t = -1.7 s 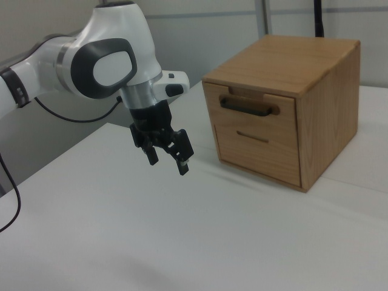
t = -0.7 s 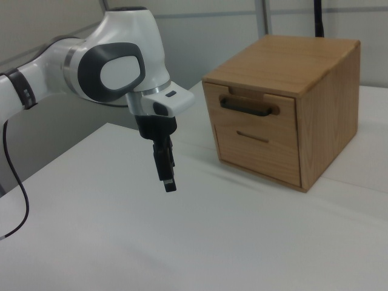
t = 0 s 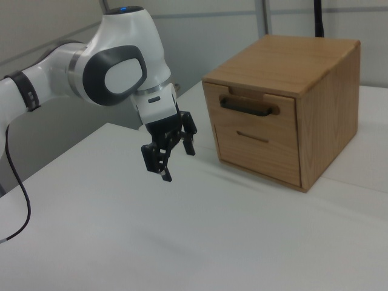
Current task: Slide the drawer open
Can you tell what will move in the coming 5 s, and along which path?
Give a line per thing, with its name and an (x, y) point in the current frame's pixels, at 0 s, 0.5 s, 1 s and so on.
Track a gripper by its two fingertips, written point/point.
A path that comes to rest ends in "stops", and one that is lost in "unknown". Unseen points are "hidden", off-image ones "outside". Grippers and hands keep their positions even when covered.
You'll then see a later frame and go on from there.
wooden drawer with black handle: (276, 100) (276, 100) (276, 100) (276, 100) (276, 100) (276, 100) (275, 101) (269, 105) (263, 109) (255, 114) (250, 118)
gripper: (169, 180)/(191, 156) (197, 159)/(215, 132) (222, 137)/(234, 106) (234, 122)/(240, 91) (240, 128)/(245, 101) (245, 114)/(247, 103) (245, 113)/(246, 107) (239, 117)/(240, 111) (231, 123)/(232, 117) (221, 129)/(223, 123) (213, 133)/(215, 128)

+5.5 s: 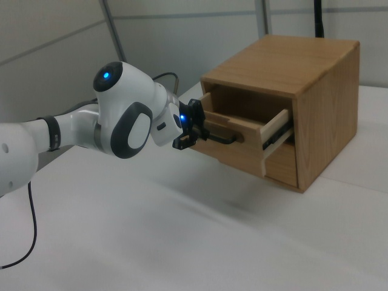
wooden drawer with black handle: (246, 122) (236, 130) (227, 137) (222, 141) stops
gripper: (205, 139)/(207, 133) (194, 149)/(197, 144) (182, 158)/(185, 153) (176, 161)/(180, 156) (160, 164)/(170, 151) (141, 173)/(153, 147) (151, 172)/(144, 151) (164, 172)/(143, 159) (164, 175)/(140, 164) (167, 183)/(144, 172) (167, 181)/(143, 170)

